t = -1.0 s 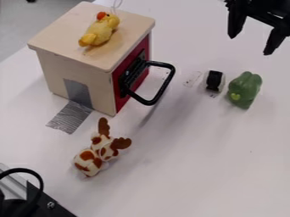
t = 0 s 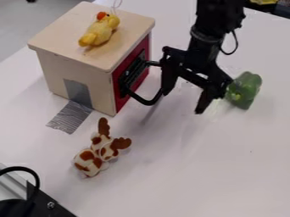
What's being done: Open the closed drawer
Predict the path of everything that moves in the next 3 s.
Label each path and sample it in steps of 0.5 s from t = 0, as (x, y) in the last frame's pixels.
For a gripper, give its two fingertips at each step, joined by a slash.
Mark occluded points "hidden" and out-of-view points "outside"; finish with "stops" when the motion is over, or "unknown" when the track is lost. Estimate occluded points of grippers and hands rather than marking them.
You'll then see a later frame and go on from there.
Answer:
red-fronted wooden drawer with black handle: (130, 75) (130, 75) (130, 75) (133, 76) (143, 78) (156, 80) (164, 82)
black robot gripper: (165, 94)/(198, 113) (146, 86)/(177, 105) (142, 102)/(168, 116) (153, 106)/(165, 112) (174, 109)/(184, 114) (198, 112)/(208, 117) (213, 114)/(222, 119)

